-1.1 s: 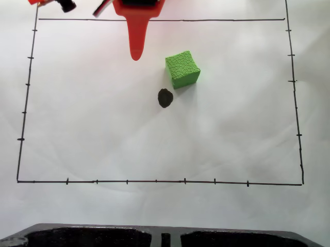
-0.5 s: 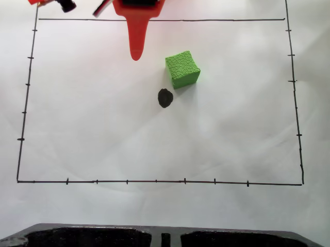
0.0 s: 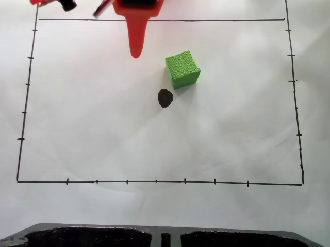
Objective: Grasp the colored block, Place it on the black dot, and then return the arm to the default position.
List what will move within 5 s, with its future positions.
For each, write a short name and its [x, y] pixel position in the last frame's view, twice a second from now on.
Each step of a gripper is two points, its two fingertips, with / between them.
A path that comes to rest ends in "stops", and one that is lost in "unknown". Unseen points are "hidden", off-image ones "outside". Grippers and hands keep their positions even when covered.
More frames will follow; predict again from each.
green textured cube: [183, 69] [183, 69] [183, 69] [183, 69] [183, 69] [183, 69] [182, 70] [178, 72] [166, 78] [162, 85] [162, 94]
orange gripper: [136, 57]/[136, 55] [146, 46]/[146, 44] [168, 56]/[167, 49] [184, 81]/[179, 45] [187, 87]/[179, 50] [190, 93]/[180, 56] [192, 96]/[180, 60] [186, 86]/[178, 62] [168, 92]/[166, 67] [163, 101]/[162, 75] [164, 108]/[162, 84]

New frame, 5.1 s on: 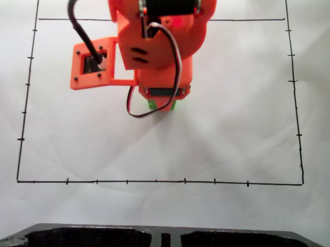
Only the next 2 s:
orange gripper: [164, 110]/[162, 85] [174, 117]/[164, 79] [179, 112]/[165, 67] [163, 56]/[158, 37] [153, 46]/[152, 41]

